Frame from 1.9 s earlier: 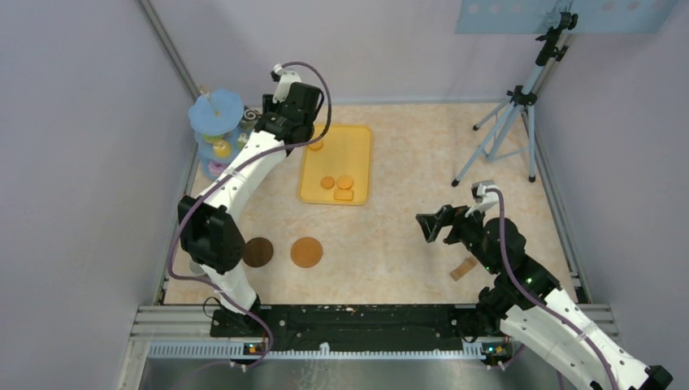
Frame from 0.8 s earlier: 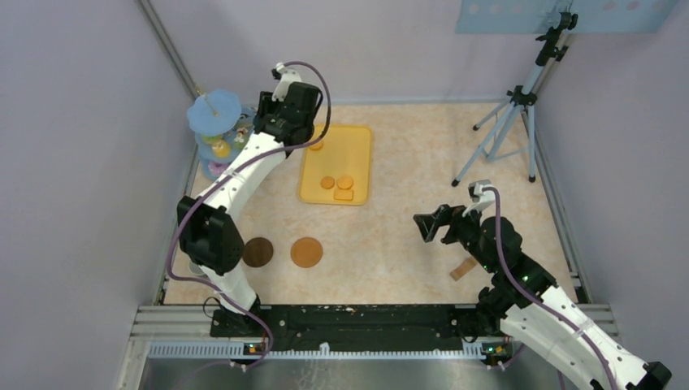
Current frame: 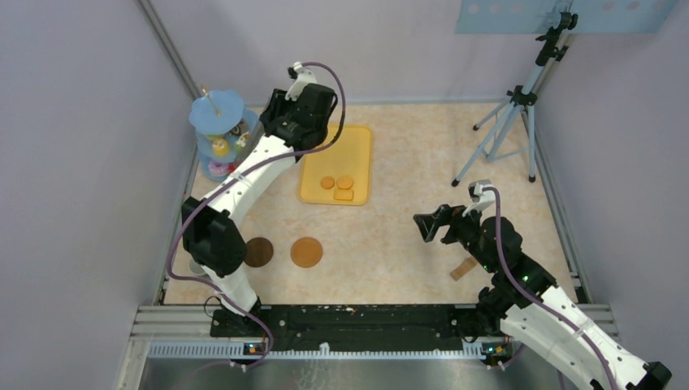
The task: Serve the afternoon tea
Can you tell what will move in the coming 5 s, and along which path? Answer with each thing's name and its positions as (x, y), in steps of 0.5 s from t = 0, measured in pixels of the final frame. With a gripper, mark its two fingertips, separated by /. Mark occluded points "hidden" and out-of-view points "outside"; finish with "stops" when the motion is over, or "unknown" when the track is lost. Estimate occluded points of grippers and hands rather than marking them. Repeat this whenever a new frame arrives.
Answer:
metal tongs: (262, 134) (321, 166) (325, 163) (321, 162) (321, 162) (324, 161) (334, 161) (369, 208) (389, 237) stops
robot's left gripper: (262, 117)/(273, 118) (280, 111)/(283, 112) (310, 126)/(332, 132) (292, 151)/(310, 149) (304, 167)/(313, 164) (309, 164)/(309, 164) (333, 147)/(333, 147) (367, 207)/(367, 207) (373, 207)/(374, 226) (345, 188)/(365, 217) (344, 196)/(366, 224)
robot's right gripper: (415, 215)/(442, 209) (415, 215)/(442, 210) (415, 216)/(442, 211) (414, 216)/(441, 211) (415, 217)/(442, 211) (415, 218)/(442, 213) (418, 215)/(446, 211) (446, 199)/(476, 201) (435, 199)/(467, 202) (387, 220)/(408, 212) (379, 231)/(386, 225)

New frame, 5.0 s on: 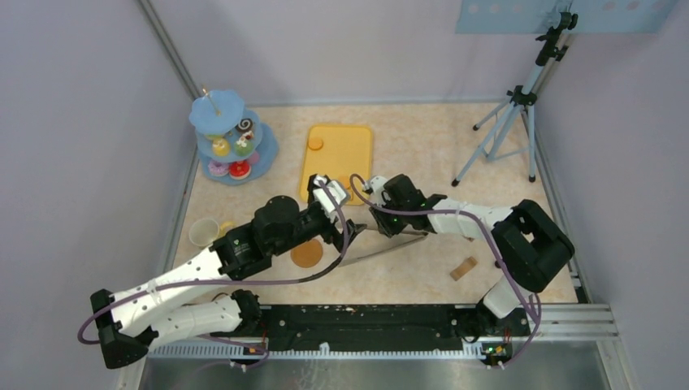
metal tongs: (385, 238) (386, 232) (411, 205) (417, 212) (421, 211) (422, 212) (414, 206) (359, 164) (324, 157) (315, 159) (317, 159)
robot's left gripper: (344, 196)/(366, 224) (344, 186)/(369, 211) (361, 194)/(389, 209) (375, 218)/(402, 229) (401, 229)/(425, 246) (411, 222)/(431, 236) (405, 218)/(418, 228) (349, 173)/(361, 178) (304, 164)/(316, 166) (306, 170)/(315, 172) (309, 164)/(318, 167)
robot's right gripper: (379, 230)/(384, 226) (385, 215)/(386, 214) (430, 215)/(431, 215) (436, 189)/(458, 201) (476, 183)/(504, 193) (472, 187)/(499, 196) (473, 191)/(499, 199) (465, 193)/(491, 200) (459, 191)/(485, 198) stops

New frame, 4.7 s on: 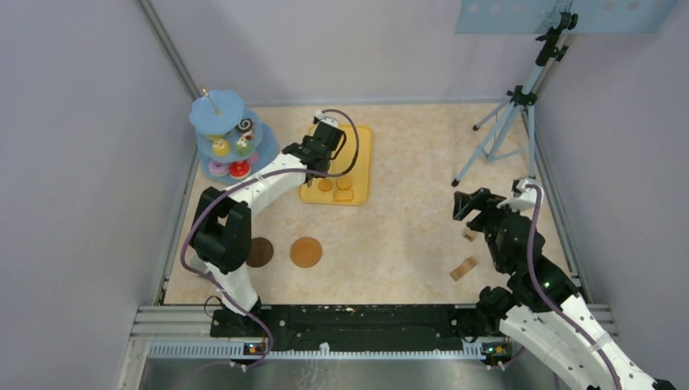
metal tongs: (315, 159) (318, 158) (320, 156) (320, 149) (305, 133) (271, 117) (245, 119) (234, 126) (241, 131) (273, 144) (309, 191)
round orange biscuit: hidden hidden hidden hidden hidden (270, 88) (240, 92) (230, 102) (234, 109) stops
robot's left gripper: (306, 167)/(315, 169) (311, 164)/(320, 167) (311, 164)/(320, 168) (313, 159)/(319, 162) (303, 141)/(310, 143) (267, 119)/(274, 121) (236, 118)/(244, 120) (233, 121)/(247, 123) (245, 122)/(254, 124) (290, 139)/(299, 142) (302, 209)/(310, 214)
robot's right gripper: (457, 192)/(483, 198) (456, 192)/(482, 198) (456, 192)/(482, 198) (456, 193)/(482, 199) (455, 194)/(480, 200) (453, 194)/(478, 200) (451, 194)/(476, 200) (451, 194)/(476, 199) (450, 193)/(475, 198) (445, 195)/(470, 200) (441, 197)/(466, 201)

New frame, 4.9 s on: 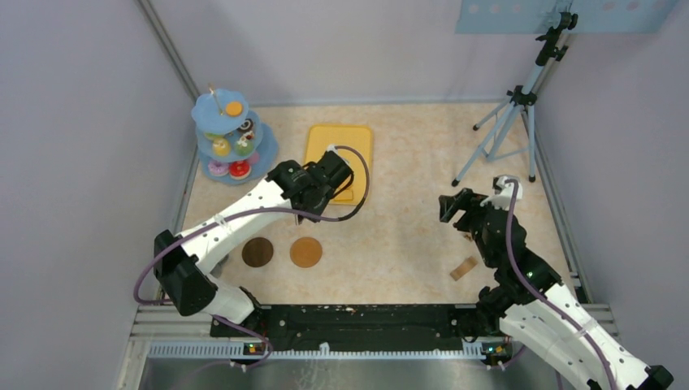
metal tongs: (308, 192) (315, 183) (321, 178) (321, 179) (321, 179) (321, 179) (321, 179) (306, 179) (279, 204) (271, 219) (270, 221)
robot's left gripper: (302, 208)/(310, 213) (308, 192)/(316, 197) (313, 186)/(322, 192) (314, 188)/(322, 194) (317, 189)/(323, 194) (316, 188)/(322, 193) (314, 188)/(321, 194) (316, 185)/(321, 189) (313, 175)/(317, 178) (280, 202)/(311, 200) (273, 236)/(294, 215)

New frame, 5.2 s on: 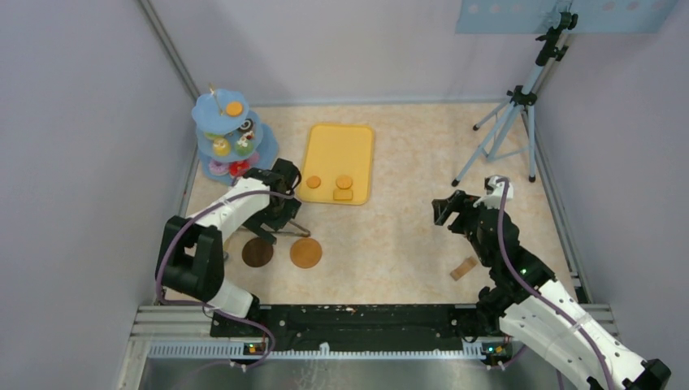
metal tongs: (270, 221) (270, 221) (273, 222) (280, 219) (300, 218) (308, 198) (312, 190) (308, 189) (302, 188) (300, 189) (298, 192)
robot's left gripper: (275, 242)/(292, 219) (277, 241)/(288, 216) (278, 234)/(284, 220) (289, 229)/(297, 215) (307, 226)/(322, 219) (301, 209)/(319, 209) (301, 199)/(315, 201) (303, 197)/(316, 199) (294, 196)/(307, 198) (294, 199)/(307, 201) (292, 203)/(304, 205)

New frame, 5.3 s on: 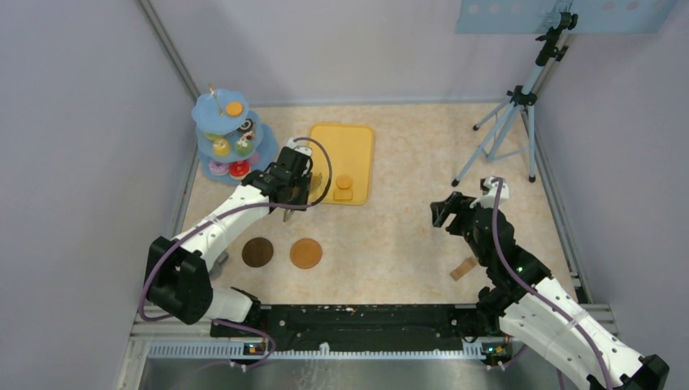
metal tongs: (297, 194) (297, 183) (257, 134) (231, 133) (221, 137) (223, 137) (247, 139) (302, 169) (326, 190) (329, 192) (331, 194)
round orange biscuit: (309, 182) (308, 171) hidden hidden hidden hidden hidden hidden (226, 123) stops
robot's left gripper: (293, 203)/(303, 205) (293, 194)/(302, 195) (260, 145)/(270, 145) (216, 154)/(226, 152) (219, 149)/(229, 148) (219, 150)/(233, 148) (238, 141)/(249, 141) (305, 197)/(315, 200) (316, 199)/(330, 203) (320, 200)/(333, 205) (320, 198)/(328, 201)

